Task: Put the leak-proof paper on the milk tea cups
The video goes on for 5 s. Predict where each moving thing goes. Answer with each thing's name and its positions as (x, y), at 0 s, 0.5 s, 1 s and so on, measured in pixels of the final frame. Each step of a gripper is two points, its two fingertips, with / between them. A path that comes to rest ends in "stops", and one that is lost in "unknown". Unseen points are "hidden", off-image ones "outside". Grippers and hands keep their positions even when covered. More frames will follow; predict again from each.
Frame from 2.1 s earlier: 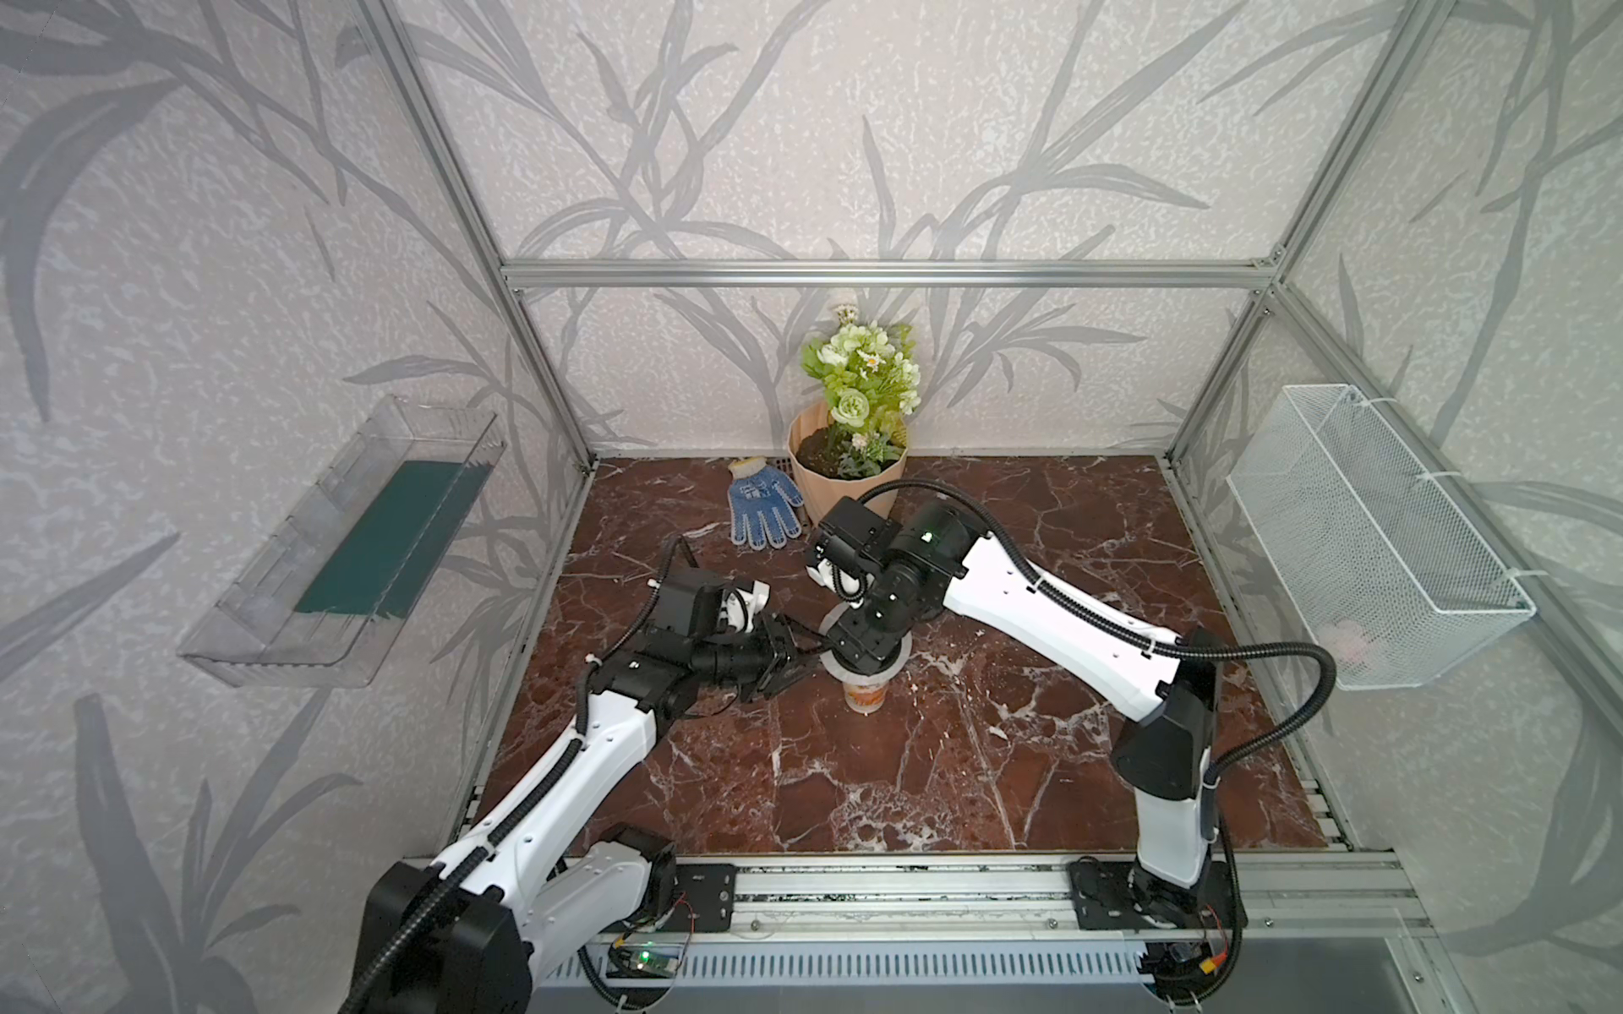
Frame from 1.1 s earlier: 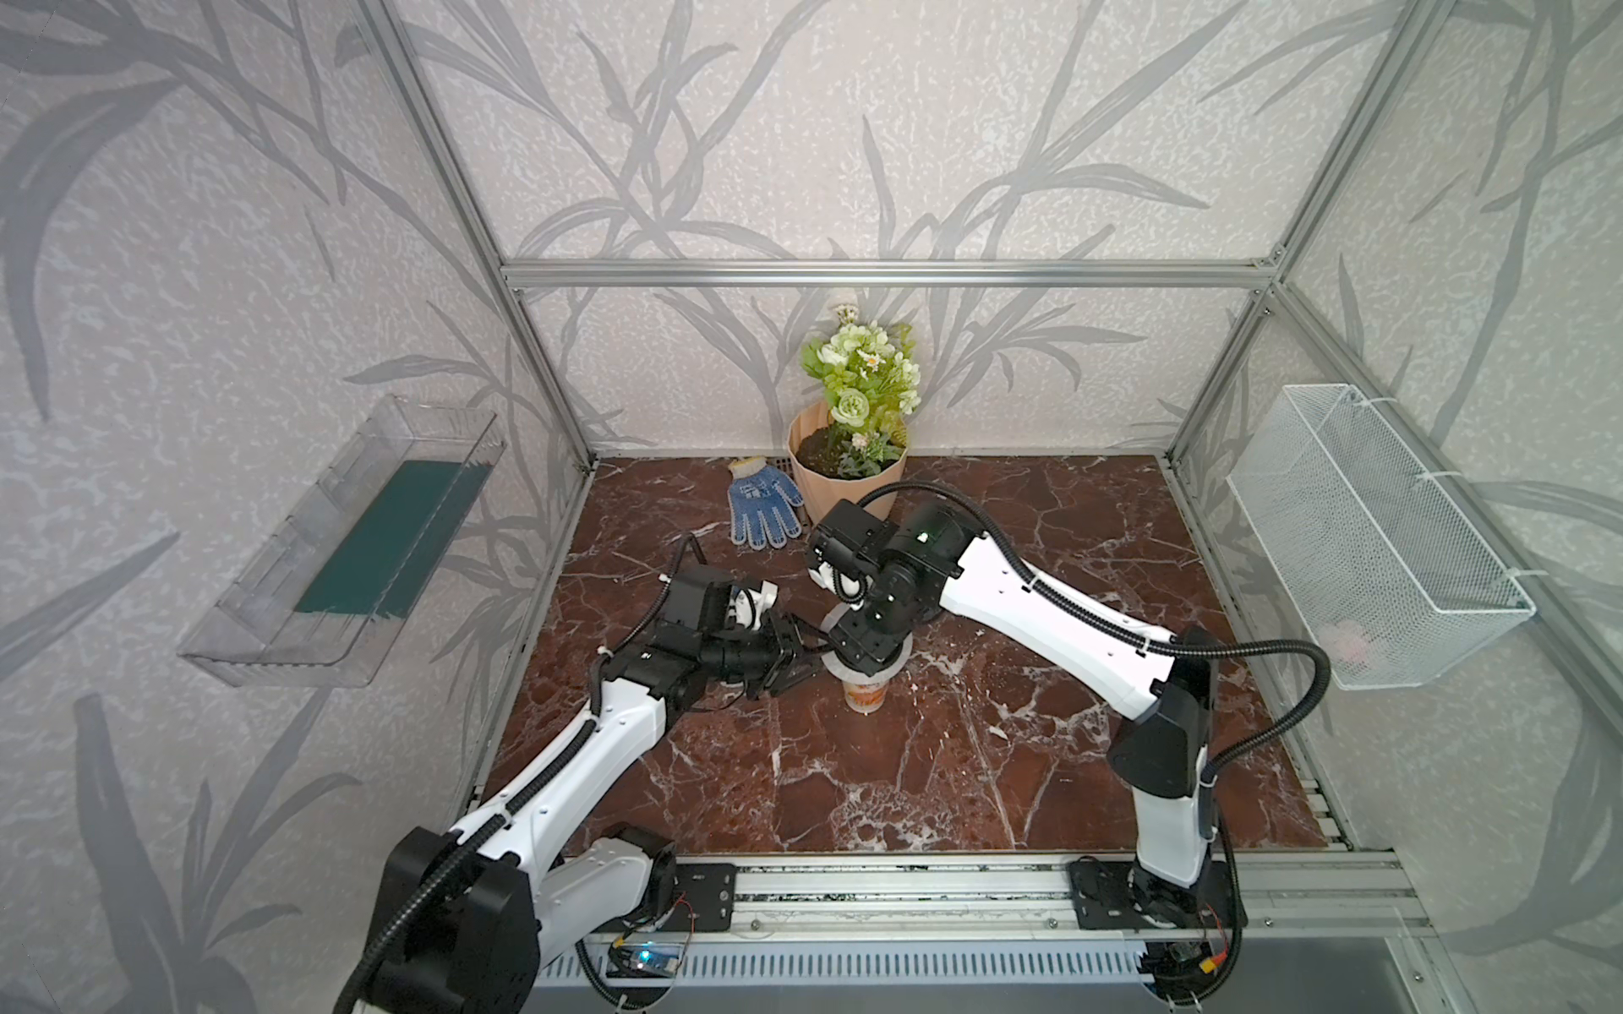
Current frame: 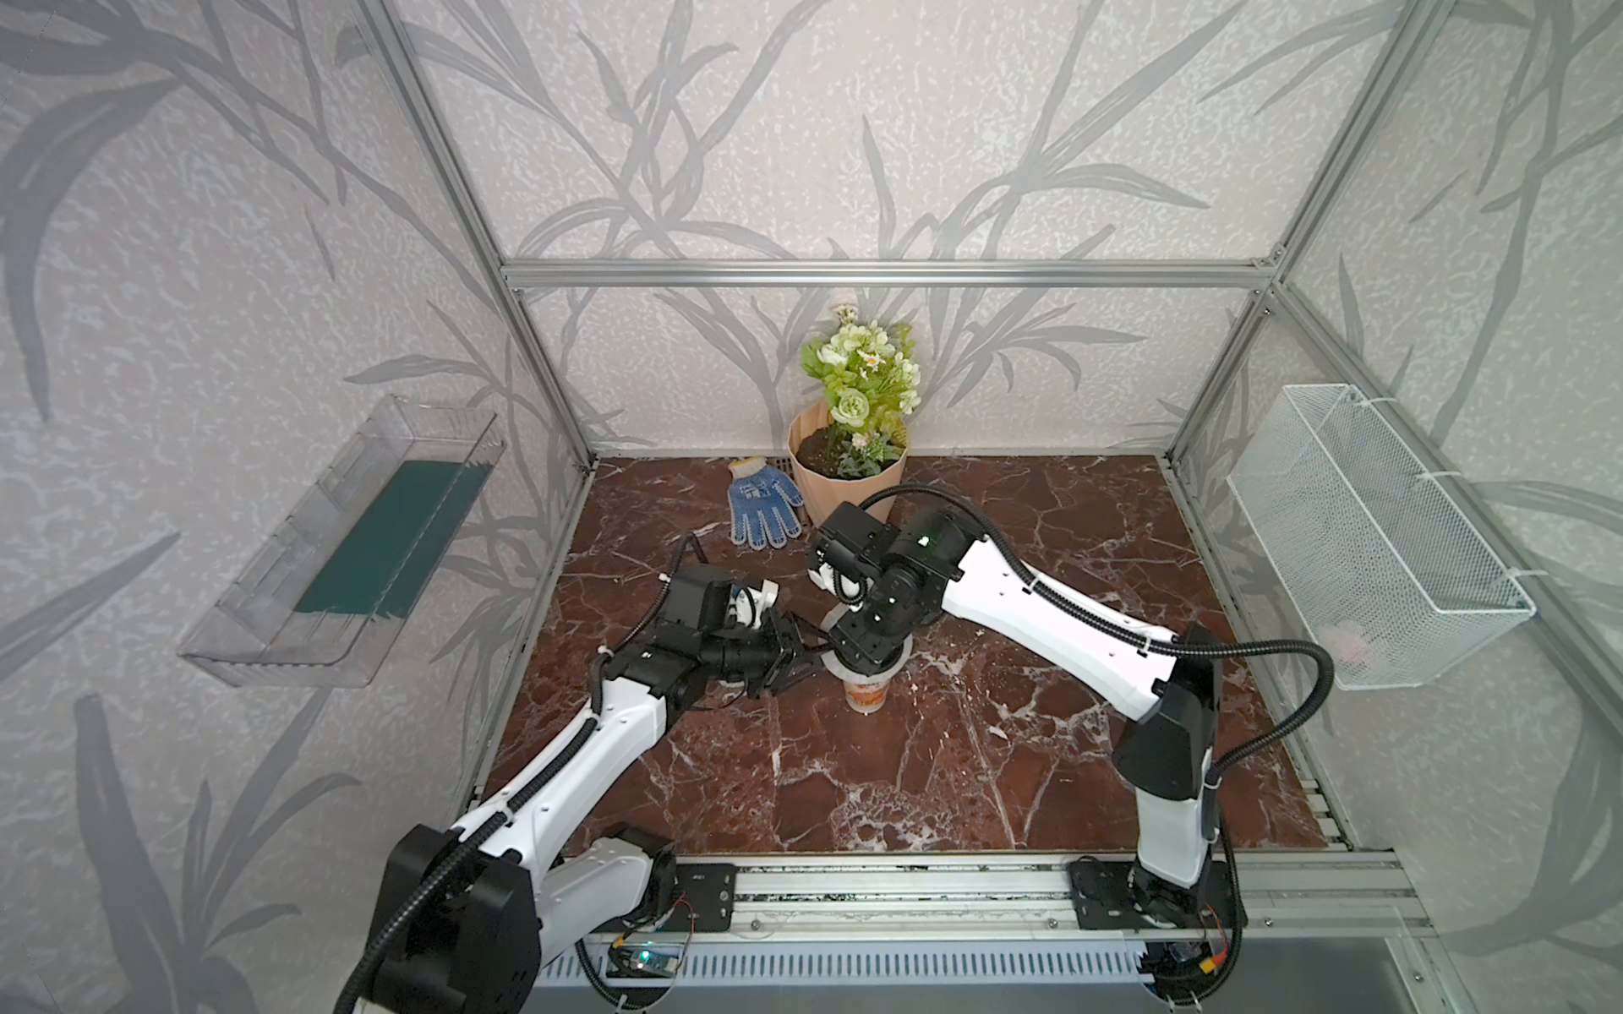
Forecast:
right gripper: (844, 649)/(872, 664) (844, 649)/(875, 664) (848, 648)/(876, 664) (849, 646)/(877, 662) (849, 646)/(877, 662) (849, 646)/(877, 662) (849, 646)/(877, 662) (849, 647)/(877, 662) (847, 649)/(875, 664) (849, 649)/(876, 667) (885, 644)/(895, 664)

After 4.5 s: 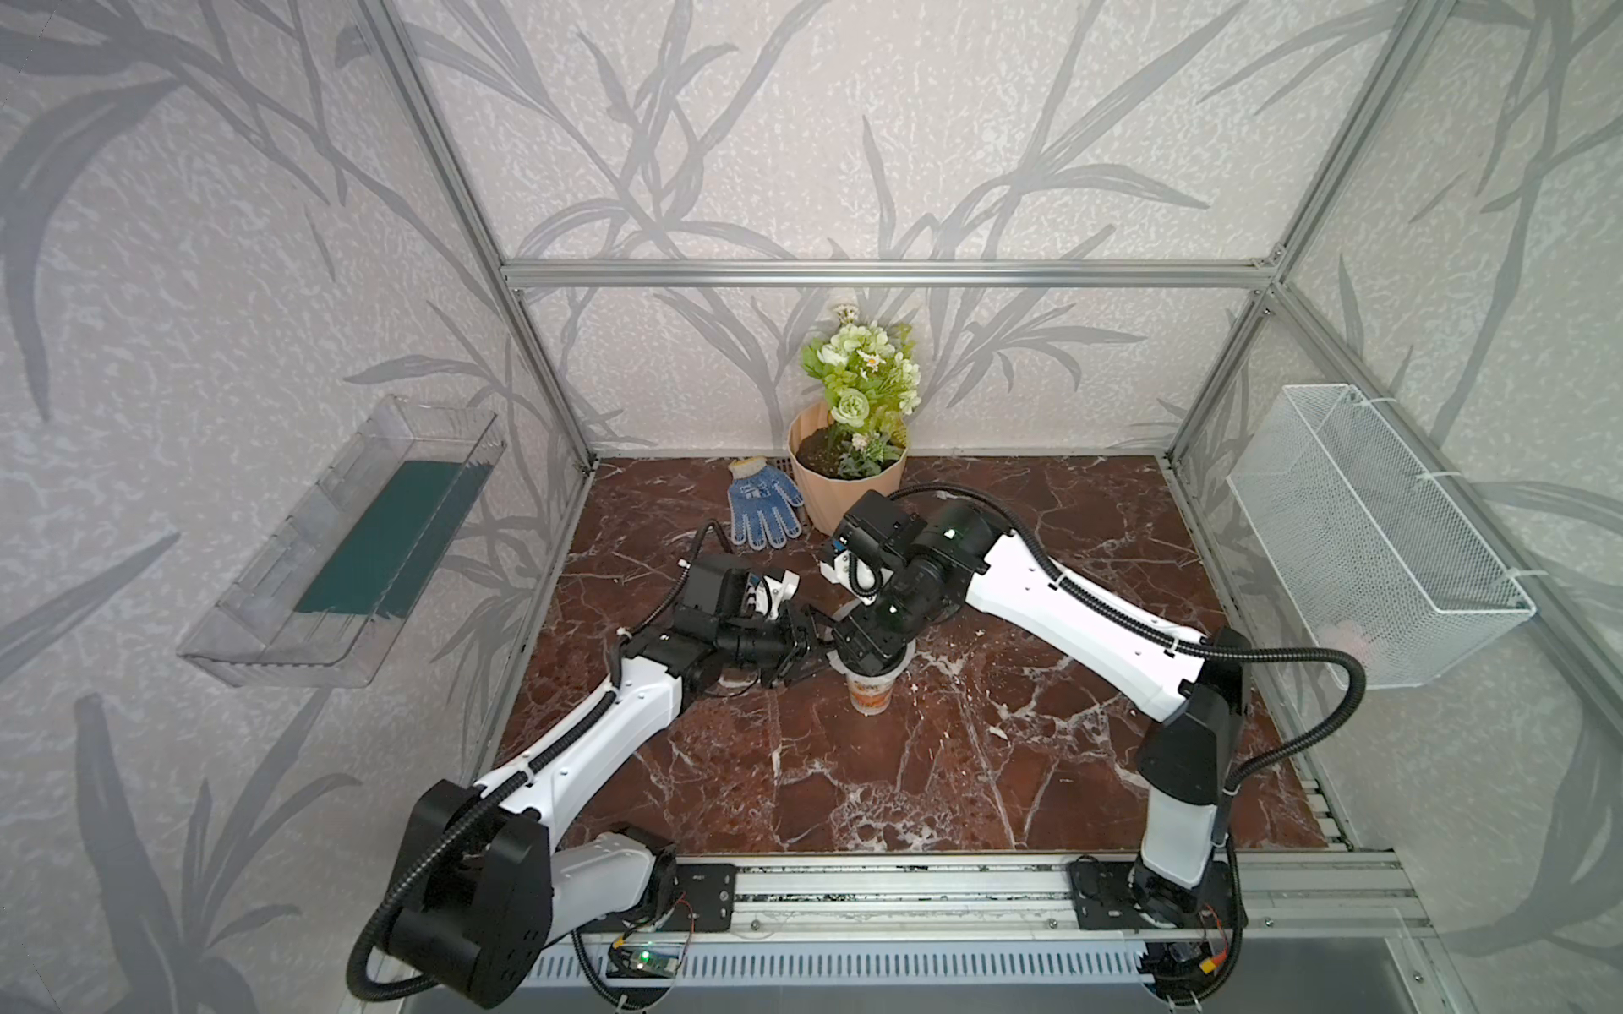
right gripper: (847, 649)/(875, 667) (883, 644)/(893, 664) (918, 639)/(912, 662) (913, 628)/(904, 657) (913, 626)/(902, 657) (913, 626)/(901, 657) (913, 626)/(904, 656) (916, 624)/(913, 649) (913, 613)/(910, 636) stops

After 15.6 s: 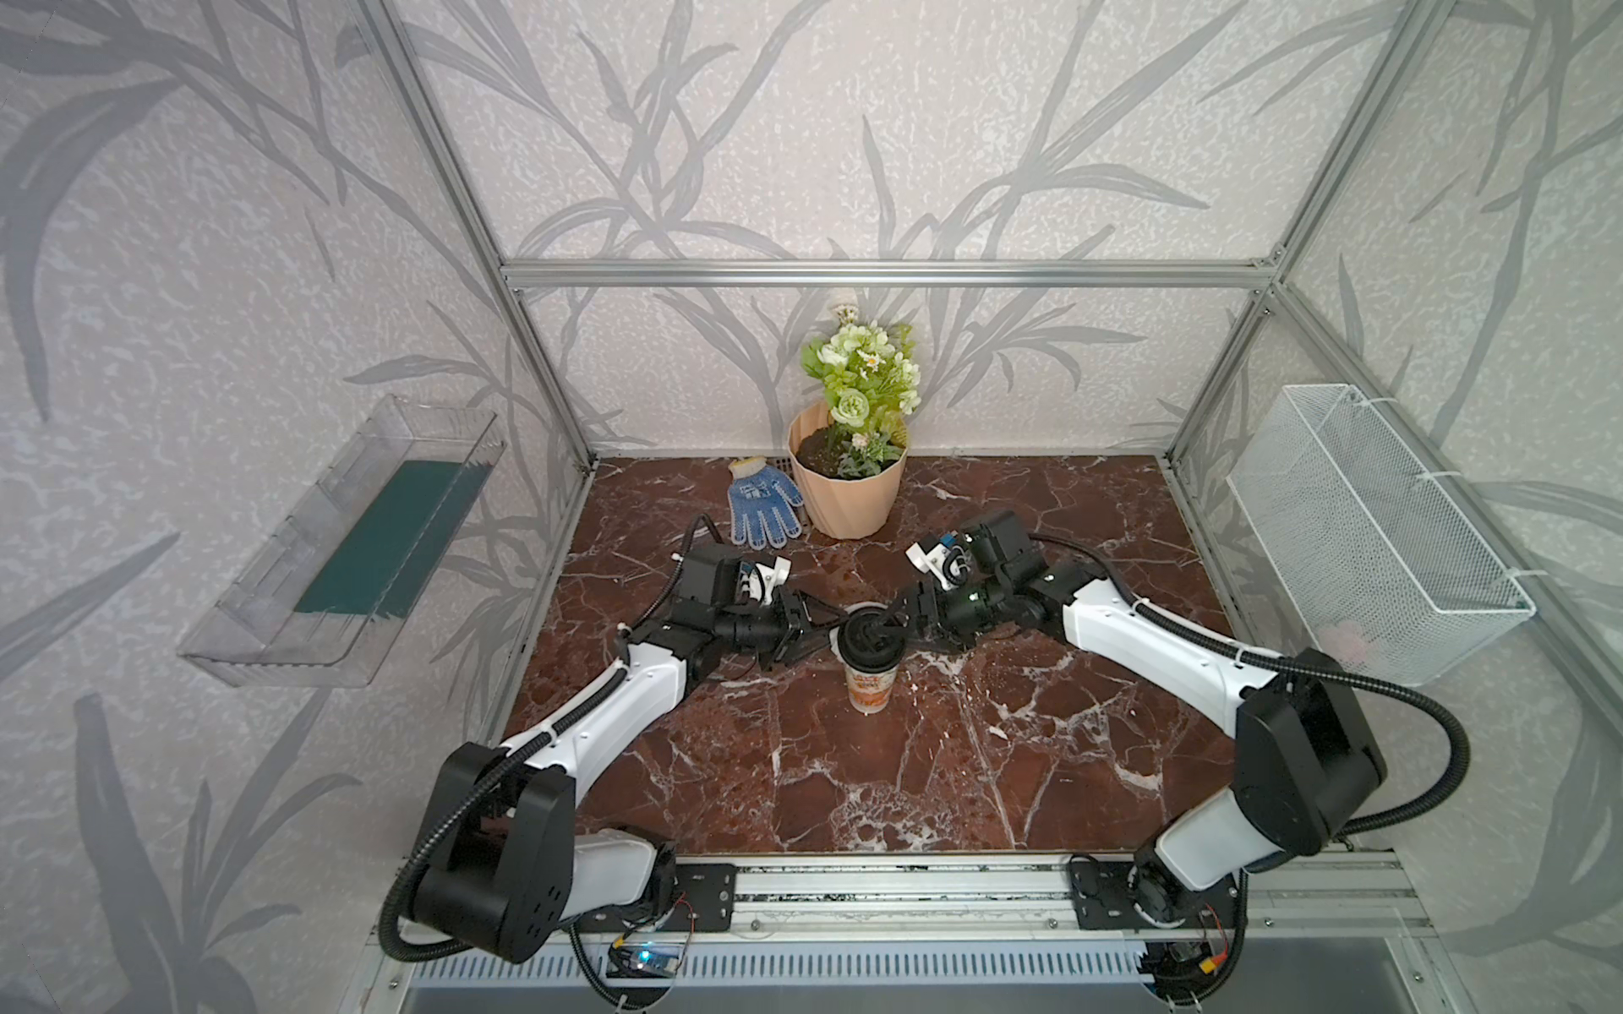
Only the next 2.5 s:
left gripper: (847, 613)/(829, 639) (849, 607)/(828, 634) (842, 589)/(818, 615) (789, 600)/(763, 614) (724, 626)/(679, 633) (710, 611)/(626, 626)
right gripper: (893, 603)/(903, 641) (893, 603)/(903, 641) (897, 593)/(908, 627) (972, 593)/(977, 622) (1057, 608)/(1058, 637) (1050, 608)/(1055, 639)

